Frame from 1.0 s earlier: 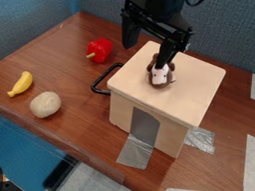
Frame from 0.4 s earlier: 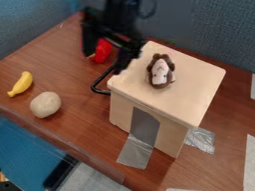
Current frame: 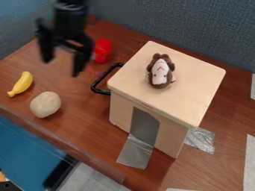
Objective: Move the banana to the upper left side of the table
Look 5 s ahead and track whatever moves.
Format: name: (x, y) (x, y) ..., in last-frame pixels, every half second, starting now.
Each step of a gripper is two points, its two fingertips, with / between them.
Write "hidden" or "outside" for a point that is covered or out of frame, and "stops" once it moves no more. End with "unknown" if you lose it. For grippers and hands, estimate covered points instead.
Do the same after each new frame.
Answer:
yellow toy banana: (21, 84) (21, 84) (21, 83) (20, 82) (20, 81) (20, 81) (20, 81) (21, 79) (22, 75) (23, 72) (29, 64)
black robot gripper: (47, 62)/(75, 77) (16, 73)/(43, 82) (14, 76)/(35, 83) (21, 61)/(30, 64) (23, 61)/(34, 64) (23, 64)/(39, 69) (23, 67)/(45, 75) (22, 69)/(44, 77) (20, 71)/(39, 78) (18, 72)/(33, 79) (23, 68)/(36, 74)

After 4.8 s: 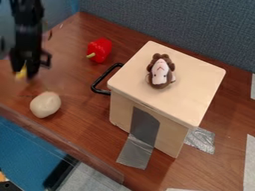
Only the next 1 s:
yellow toy banana: (24, 69) (38, 57) (53, 45)
black robot gripper: (17, 73)/(30, 79) (32, 61)/(44, 66) (48, 49)/(59, 53)

